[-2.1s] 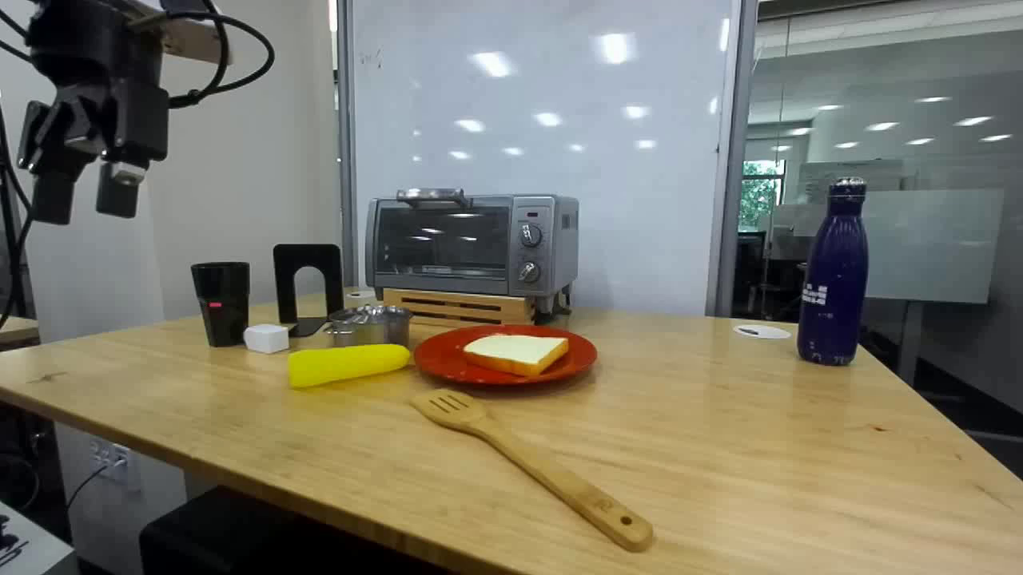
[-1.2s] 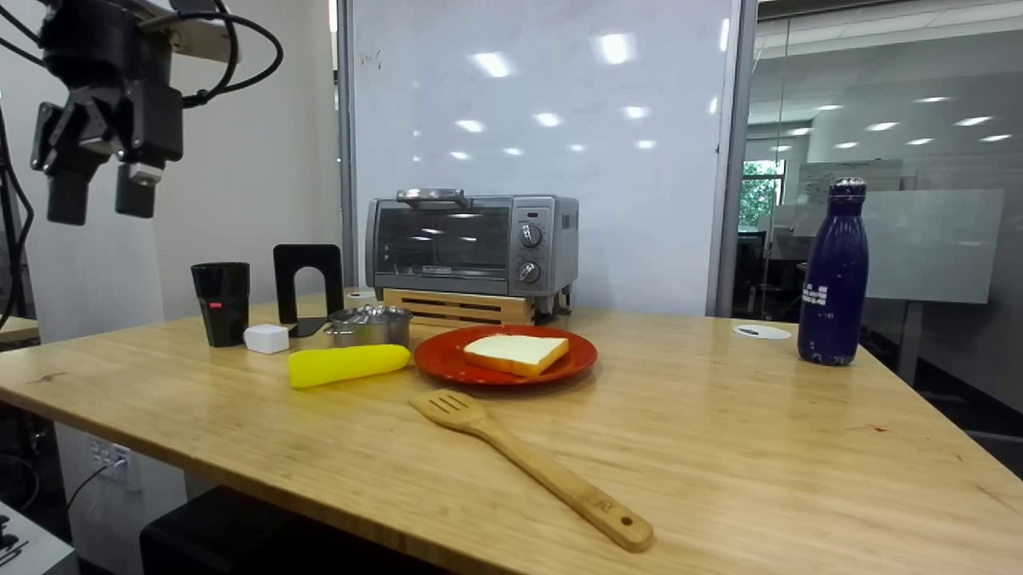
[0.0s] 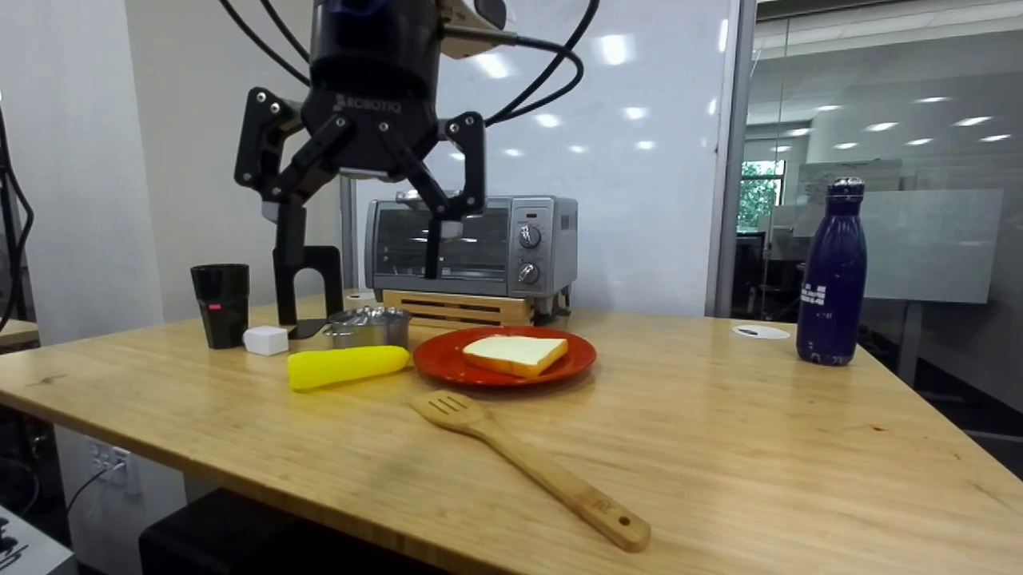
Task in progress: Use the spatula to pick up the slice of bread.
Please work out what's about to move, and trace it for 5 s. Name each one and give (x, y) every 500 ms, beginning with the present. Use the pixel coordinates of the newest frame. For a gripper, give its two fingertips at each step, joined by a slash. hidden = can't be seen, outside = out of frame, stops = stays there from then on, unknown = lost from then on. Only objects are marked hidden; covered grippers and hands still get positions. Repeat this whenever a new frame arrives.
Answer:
gripper: (427, 276)/(296, 263) (425, 270)/(294, 258) (432, 265)/(302, 255) (513, 277)/(386, 280) (587, 323)/(482, 338) (610, 334)/(512, 351) (610, 334)/(513, 351) (595, 342)/(502, 359) (592, 377)/(501, 401) (589, 413)/(494, 448) (607, 449)/(512, 497)

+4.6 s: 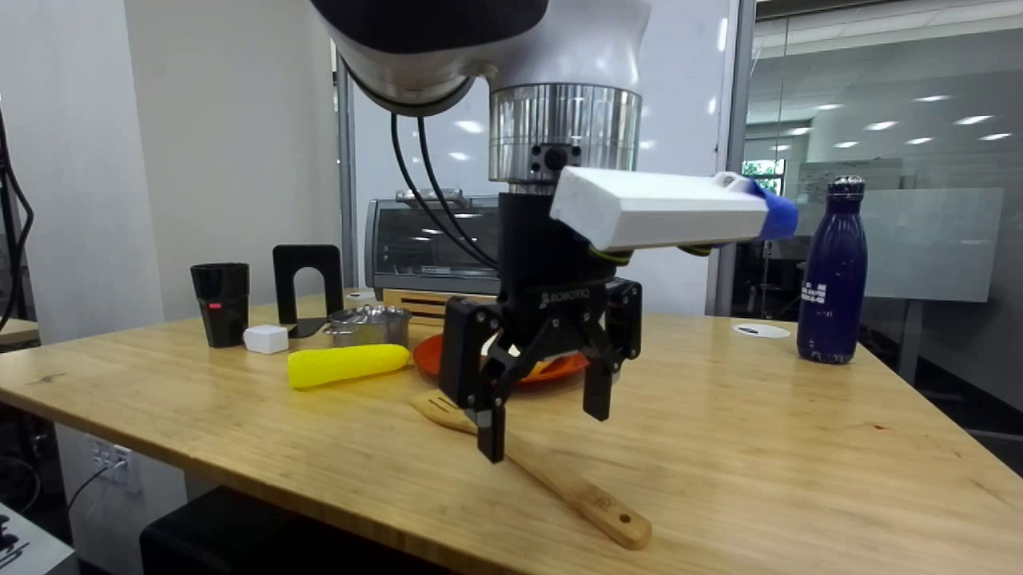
wooden slotted spatula: (529, 460) (529, 460) (529, 460) (529, 460) (529, 460) (532, 457) (533, 442) (531, 419) (533, 422) (681, 404) (775, 363)
gripper: (592, 418)/(496, 456) (610, 455)/(516, 504) (636, 463)/(555, 513) (626, 476)/(549, 524) (620, 477)/(560, 517) (598, 490)/(576, 505) (601, 478)/(579, 491) (608, 429)/(589, 441) (592, 433)/(573, 443) (742, 432)/(725, 442) (940, 307)/(928, 313)

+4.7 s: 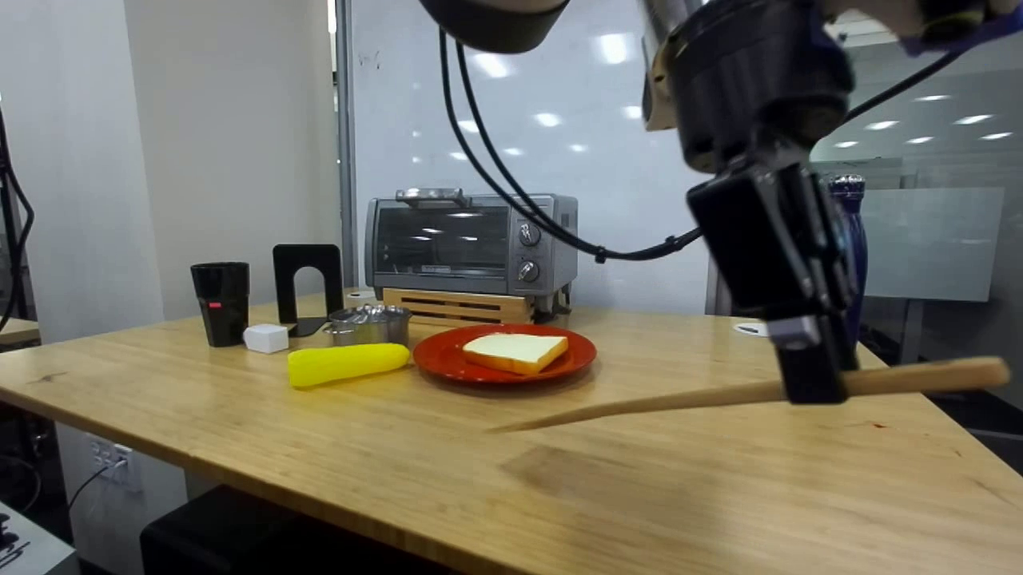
wooden slotted spatula: (748, 393) (789, 347) (830, 302) (854, 265) (795, 261) (738, 280) (694, 288) (674, 303) (666, 311) (662, 317) (644, 340)
gripper: (826, 399)/(811, 409) (973, 264)/(961, 269) outside/(1012, 216) (977, 224)/(965, 230) (862, 242)/(851, 247) (803, 263)/(793, 268) (758, 267)/(751, 271) (742, 283)/(737, 286) (734, 290)/(730, 293) (738, 284)/(737, 285) (726, 312)/(720, 317)

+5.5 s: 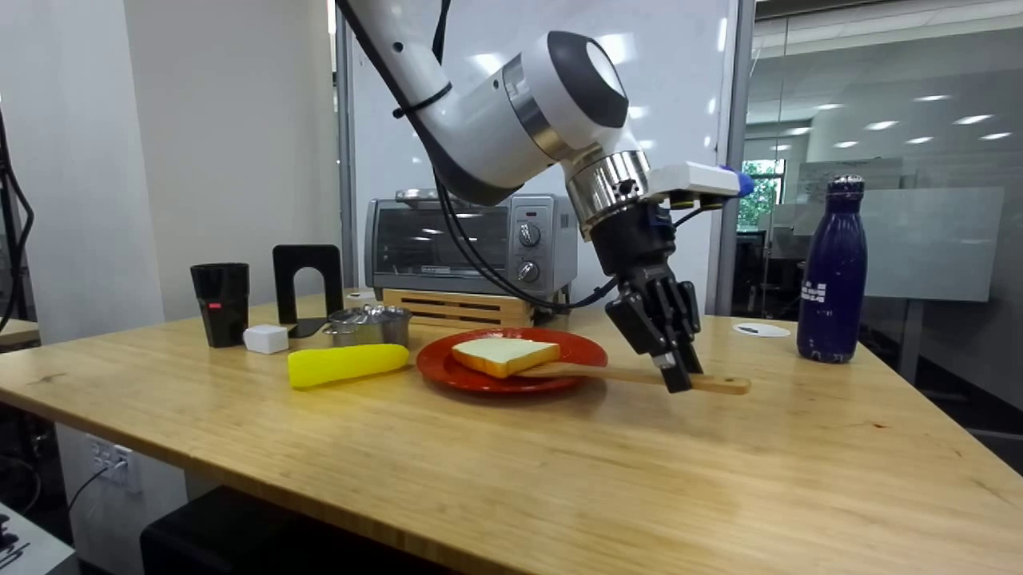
wooden slotted spatula: (617, 374) (599, 380) (590, 372) (582, 370) (572, 369) (562, 369) (556, 357) (551, 334) (547, 311) (530, 282) (511, 251)
slice of bread: (505, 355) (505, 350) (502, 348) (501, 347) (498, 346) (491, 343) (483, 329) (476, 305) (468, 281) (452, 252) (436, 225)
gripper: (691, 382)/(681, 389) (668, 399)/(655, 407) (658, 391)/(646, 399) (648, 387)/(636, 394) (634, 384)/(622, 391) (620, 386)/(608, 393) (617, 390)/(604, 399) (616, 373)/(603, 382) (615, 333)/(602, 341) (594, 306)/(580, 311) (580, 273)/(565, 276)

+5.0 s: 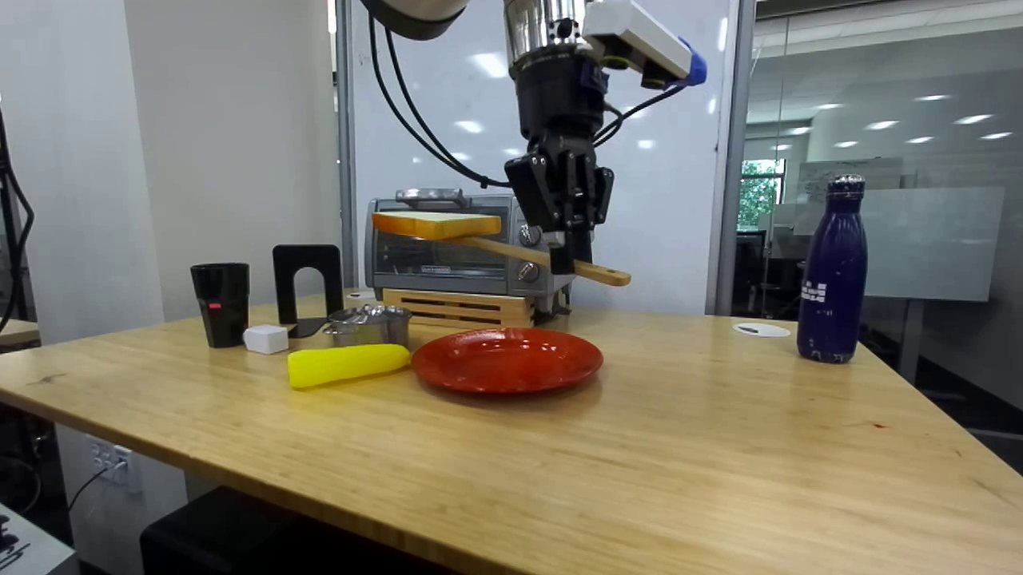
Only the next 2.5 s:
gripper: (580, 273)/(565, 276) (578, 257)/(563, 258) (584, 251)/(570, 251) stops

